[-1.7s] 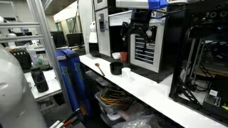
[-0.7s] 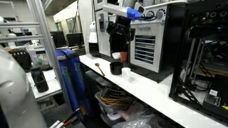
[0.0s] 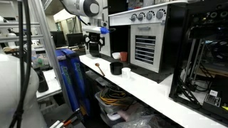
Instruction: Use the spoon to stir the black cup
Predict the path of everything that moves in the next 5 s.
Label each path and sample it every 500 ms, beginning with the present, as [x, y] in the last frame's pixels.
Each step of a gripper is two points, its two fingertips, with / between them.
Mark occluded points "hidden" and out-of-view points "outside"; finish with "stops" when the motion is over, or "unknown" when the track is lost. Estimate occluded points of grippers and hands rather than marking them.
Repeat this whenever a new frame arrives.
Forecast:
gripper: [100, 50]/[89, 49] [97, 56]/[87, 56] [97, 55]/[87, 55] [98, 55]/[88, 56] [99, 57]/[91, 59] [101, 61]/[94, 63] [103, 65]/[96, 66] [103, 66]/[96, 68] [104, 67]/[96, 69] stops

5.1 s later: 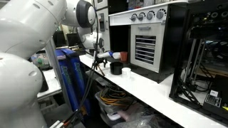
wooden spoon: [100, 69] [100, 69] [101, 69] [101, 65] [100, 52] [101, 41] [108, 38] [114, 37] [118, 41] [119, 47] [120, 51]
gripper: [104, 67]/[97, 69] [103, 69]/[98, 70] [102, 69]/[100, 70] [101, 65]/[100, 65] [101, 52]/[100, 52] [102, 41]/[101, 41] [110, 35]/[109, 36] [115, 37]/[115, 37] [119, 41]/[118, 41] [121, 45]/[120, 45] [121, 50]/[120, 50]

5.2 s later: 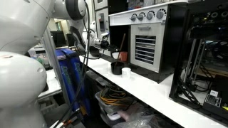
gripper: [120, 51]/[120, 51] [121, 51]/[121, 51] [123, 52]/[123, 52] [125, 51]/[125, 51] [124, 53]/[124, 53] [120, 54]/[119, 54] [117, 54]/[117, 54] [118, 54]/[118, 54] [121, 54]/[121, 54] stops

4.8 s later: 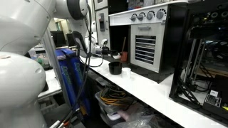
wooden spoon: [122, 54] [120, 54] [118, 55] [119, 55] [122, 54] [123, 54] [122, 54] [121, 54] [119, 55] stops
black cup: [115, 68] [115, 68] [115, 68] [115, 68] [115, 68] [116, 68] [115, 68] [113, 68] [112, 67] stops
gripper: [122, 54]/[122, 54] [119, 54]/[119, 54] [118, 54]/[118, 54] [119, 54]/[119, 54] [122, 54]/[122, 54] [124, 54]/[124, 55] [123, 54]/[123, 55] [119, 54]/[119, 54] [117, 54]/[117, 54] [117, 54]/[117, 54] [119, 54]/[119, 54]

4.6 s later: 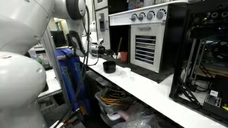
wooden spoon: [117, 55] [119, 55] [121, 55] [122, 54] [119, 55] [117, 55] [118, 54] [120, 54] [121, 54] [121, 53] [121, 49]
black cup: [109, 67] [112, 67] [114, 67] stops
gripper: [117, 54]/[117, 54] [120, 54]/[120, 55] [124, 54]/[124, 55] [123, 54]/[123, 55] [118, 54]/[118, 54] [116, 54]/[116, 54] [118, 54]/[118, 54] [120, 54]/[120, 54] [121, 54]/[121, 54] [121, 53]/[121, 54] [122, 49]/[122, 49]

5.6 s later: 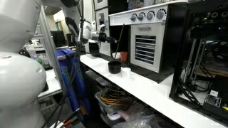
wooden spoon: [119, 43] [114, 37] [107, 35] [101, 37] [96, 44] [94, 51] [95, 57] [97, 60] [97, 62] [98, 65] [99, 68]
gripper: [119, 42]/[119, 42] [115, 37]/[114, 37] [109, 34]/[108, 35] [103, 37]/[101, 37] [96, 45]/[95, 45] [96, 51]/[95, 51] [96, 57]/[95, 58] [98, 60]/[96, 60] [98, 62]/[97, 62] [100, 64]/[99, 64] [102, 64]/[98, 65]

